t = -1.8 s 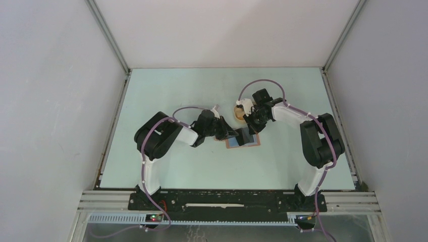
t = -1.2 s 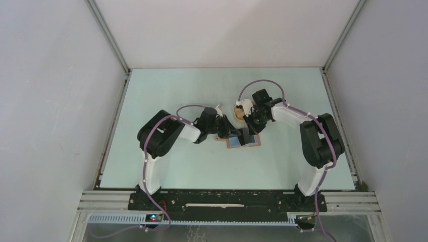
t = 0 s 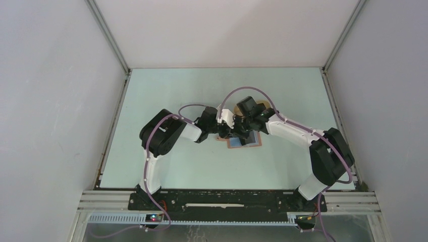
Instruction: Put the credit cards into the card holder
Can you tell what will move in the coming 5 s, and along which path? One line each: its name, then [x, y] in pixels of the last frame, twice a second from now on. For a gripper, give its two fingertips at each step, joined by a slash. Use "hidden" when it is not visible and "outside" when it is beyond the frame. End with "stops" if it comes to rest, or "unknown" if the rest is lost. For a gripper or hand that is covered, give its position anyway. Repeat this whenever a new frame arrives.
robot's left gripper: [241, 135]/[242, 134] [241, 135]/[242, 134] [241, 135]/[243, 134] [241, 135]/[243, 134] [241, 135]/[243, 134] [241, 135]/[244, 133] [237, 135]/[239, 133] [229, 133]/[232, 132] [214, 123]/[218, 124] [184, 112]/[201, 118] [185, 118]/[202, 122]
robot's right gripper: [234, 136]/[234, 136] [236, 143]/[236, 143] [234, 140]/[234, 140] [237, 140]/[237, 140] [240, 138]/[240, 138] [243, 136]/[243, 136] [248, 135]/[248, 135] [247, 134]/[247, 134] [246, 128]/[247, 127] [256, 124]/[264, 109] [255, 124]/[262, 113]

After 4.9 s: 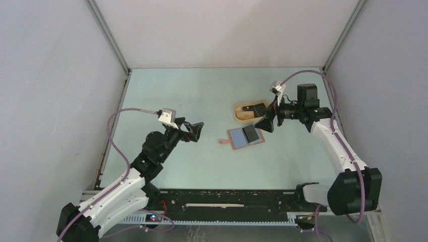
robot's right gripper: [255, 125]/[262, 113] [258, 118]/[268, 110] [256, 96]/[265, 90] [249, 107]/[257, 103] [255, 108]/[263, 104] [256, 111]/[264, 106] [252, 112]/[260, 108] [255, 112]/[265, 106] [257, 112]/[267, 107] [257, 112]/[265, 109] [257, 112]/[264, 109]

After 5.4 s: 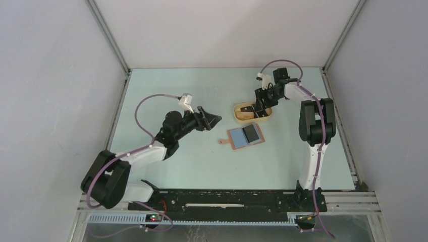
white credit card: hidden [257, 110] [257, 110] [257, 110] [256, 110] [255, 111] [253, 112] stops
robot's left gripper: [211, 117]/[220, 117] [231, 107]/[239, 106] [241, 102]/[248, 98] [244, 104]/[251, 96] [248, 106]/[253, 97] [251, 103]/[254, 96] [252, 105]/[255, 98] [252, 105]/[255, 99] [250, 109]/[254, 103] [249, 112]/[253, 108] [252, 111]/[253, 110]

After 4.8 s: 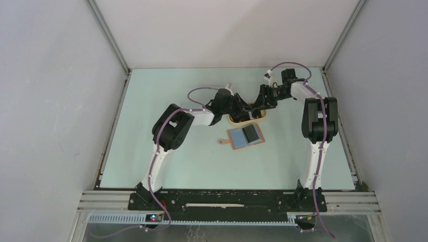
white credit card: [251, 114] [253, 112] [246, 113] [239, 114] [234, 136] [232, 147] [234, 151] [236, 153] [243, 142] [248, 134] [250, 134]
robot's left gripper: [252, 112]/[254, 110] [252, 111]/[252, 111] [247, 110]/[247, 110] [238, 112]/[238, 112] [233, 137]/[233, 137] [229, 148]/[229, 148] [234, 151]/[234, 151] [235, 151]/[235, 151] [224, 143]/[229, 147] [234, 133]/[235, 134] [238, 140]/[238, 140]
robot's right gripper: [253, 108]/[258, 109] [253, 108]/[259, 109] [253, 107]/[259, 109] [257, 102]/[263, 101] [256, 122]/[261, 111] [252, 142]/[252, 130] [242, 144]/[242, 138] [239, 145]/[239, 145] [243, 137]/[243, 137] [252, 128]/[252, 128] [253, 127]/[253, 127]

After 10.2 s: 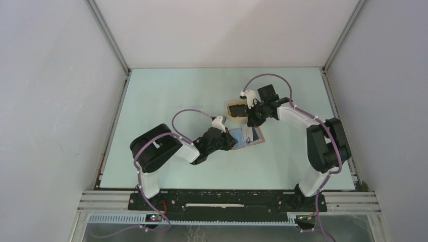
white credit card: [247, 134] [247, 136] [246, 136] [245, 137] [244, 137] [243, 138] [242, 138] [240, 138] stops
robot's left gripper: [236, 140]/[236, 140] [236, 140]/[236, 140] [236, 140]/[236, 140] [236, 140]/[236, 140] [236, 140]/[236, 140] [236, 138]/[236, 138] [230, 142]/[230, 142] [230, 145]/[230, 145] [231, 145]/[231, 145] [232, 145]/[232, 145] [220, 137]/[225, 138]
robot's right gripper: [248, 125]/[248, 125] [248, 129]/[248, 129] [247, 129]/[247, 129] [245, 130]/[245, 130] [242, 131]/[243, 130] [242, 132]/[247, 127] [249, 130]/[249, 130] [248, 133]/[248, 133] [242, 137]/[242, 137] [243, 134]/[243, 134] [253, 125]/[255, 122]

